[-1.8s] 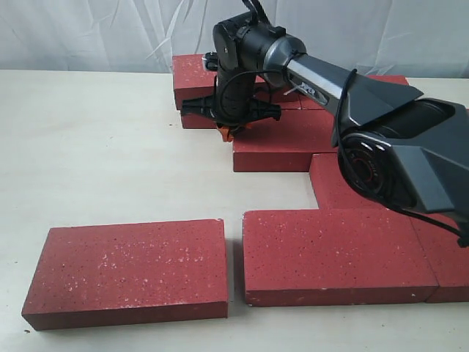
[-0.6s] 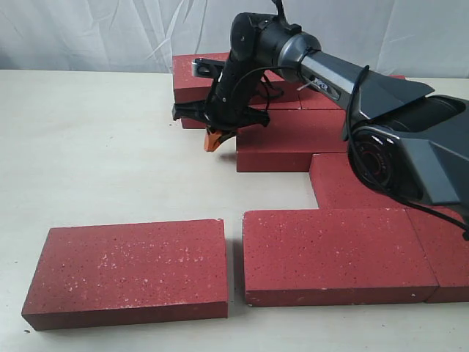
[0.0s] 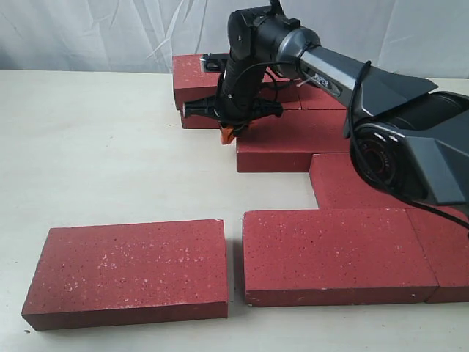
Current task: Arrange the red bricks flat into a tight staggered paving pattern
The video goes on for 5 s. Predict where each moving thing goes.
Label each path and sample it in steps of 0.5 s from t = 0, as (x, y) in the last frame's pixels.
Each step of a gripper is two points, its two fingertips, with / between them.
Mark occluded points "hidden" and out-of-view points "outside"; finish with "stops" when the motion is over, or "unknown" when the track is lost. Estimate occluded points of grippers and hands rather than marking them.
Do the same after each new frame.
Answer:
robot's right gripper: (206, 150)/(206, 150) (214, 132)/(214, 132) (317, 147)/(317, 147) (388, 160)/(388, 160) (405, 167)/(405, 167) (395, 152)/(395, 152) (391, 150)/(391, 150) stops

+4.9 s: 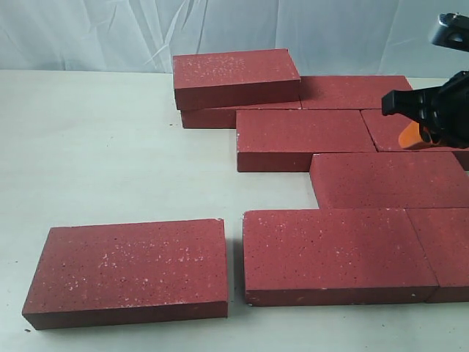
speckled red brick: (130, 272) (130, 272) (130, 272) (130, 272) (130, 272) (130, 272) (136, 254) (144, 232) (152, 210) (150, 208) (149, 206)
robot's left gripper: outside outside (17, 230)/(17, 230) (103, 277)/(103, 278) (134, 307)/(134, 308) (134, 339)/(134, 339) (135, 334)/(135, 335) (157, 278)/(157, 278) (167, 236)/(167, 237) (168, 201)/(169, 201) (147, 228)/(147, 229)

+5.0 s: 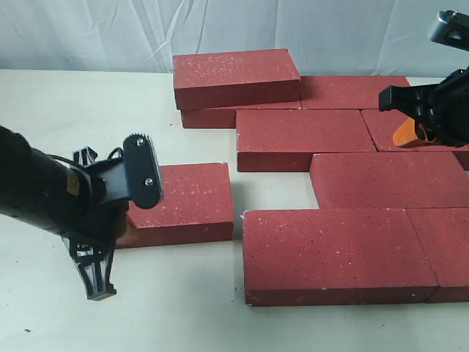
speckled red brick: (149, 206) (149, 206) (151, 204) (153, 199) (153, 198) (153, 198) (153, 198) (158, 197) (180, 195) (184, 194) (207, 194)
robot's left gripper: (146, 235)/(146, 235) (154, 251)/(154, 251) (156, 247)/(156, 247) (160, 236)/(160, 237) (162, 190)/(162, 190) (72, 138)/(73, 138) (57, 188)/(57, 188) (90, 196)/(90, 196) (114, 188)/(115, 188) (114, 189)/(115, 189) (141, 189)/(141, 189)

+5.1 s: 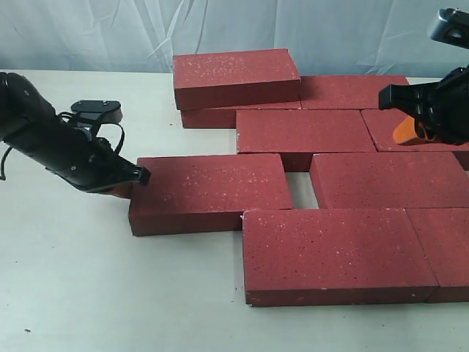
speckled red brick: (211, 194) (227, 193) (242, 192) stops
robot's left gripper: (143, 187)/(144, 187) (170, 190)/(170, 190) (181, 185)/(182, 185) (153, 185)/(154, 185) (130, 153)/(130, 153) (115, 137)/(116, 137) (104, 99)/(104, 99) (99, 93)/(99, 93) (106, 77)/(106, 77) (107, 66)/(107, 66) (138, 72)/(138, 71)
robot's right gripper: (384, 145)/(384, 145) (384, 145)/(384, 145) (384, 145)/(384, 145) (384, 145)/(384, 145) (384, 145)/(384, 145) (367, 134)/(367, 134) (327, 110)/(327, 110) (313, 97)/(313, 97) (309, 84)/(309, 84) (310, 76)/(310, 76) (295, 72)/(295, 72)

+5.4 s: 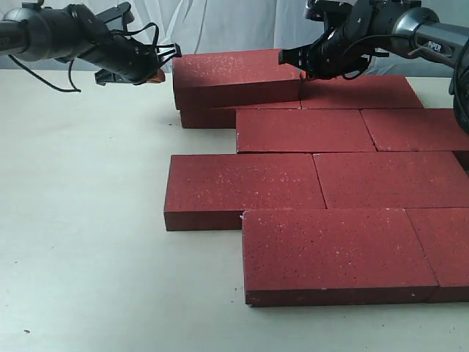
speckled red brick: (235, 79) (229, 76) (186, 66) (118, 82) (108, 115) (103, 137) (106, 139) stops
robot's left gripper: (174, 69)/(174, 69) (182, 69)/(182, 69) (131, 58)/(132, 58) (49, 74)/(49, 74) (41, 111)/(41, 111) (48, 125)/(48, 125) (49, 127)/(49, 127) (42, 121)/(42, 121) (58, 132)/(58, 132) (57, 124)/(58, 124) (54, 129)/(54, 129)
robot's right gripper: (283, 84)/(283, 84) (273, 89)/(273, 89) (236, 73)/(236, 73) (165, 94)/(165, 94) (153, 142)/(153, 142) (158, 153)/(158, 153) (163, 157)/(163, 157) (198, 135)/(198, 135) (213, 98)/(213, 98) (193, 127)/(193, 127) (159, 154)/(159, 154)

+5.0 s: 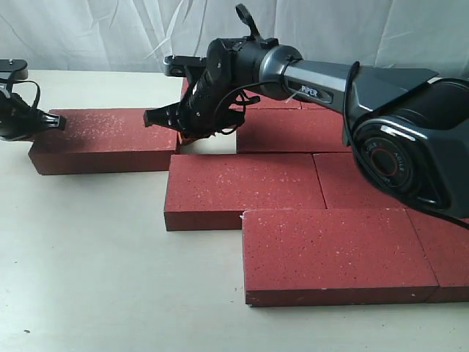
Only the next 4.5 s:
speckled red brick: (106, 142) (109, 144) (136, 143) (165, 143) stops
robot's left gripper: (54, 129)/(54, 129) (56, 131)/(56, 131) (81, 132)/(81, 132) (109, 132)/(109, 132) (113, 129)/(113, 129) (66, 126)/(67, 126) (46, 113)/(46, 113) outside outside outside
robot's right gripper: (159, 154)/(159, 154) (181, 156)/(181, 156) (219, 100)/(219, 100) (219, 101)/(219, 101) (219, 101)/(219, 101) (222, 110)/(222, 110) (217, 101)/(217, 101) (215, 68)/(215, 68) (251, 81)/(251, 81) (365, 93)/(365, 93)

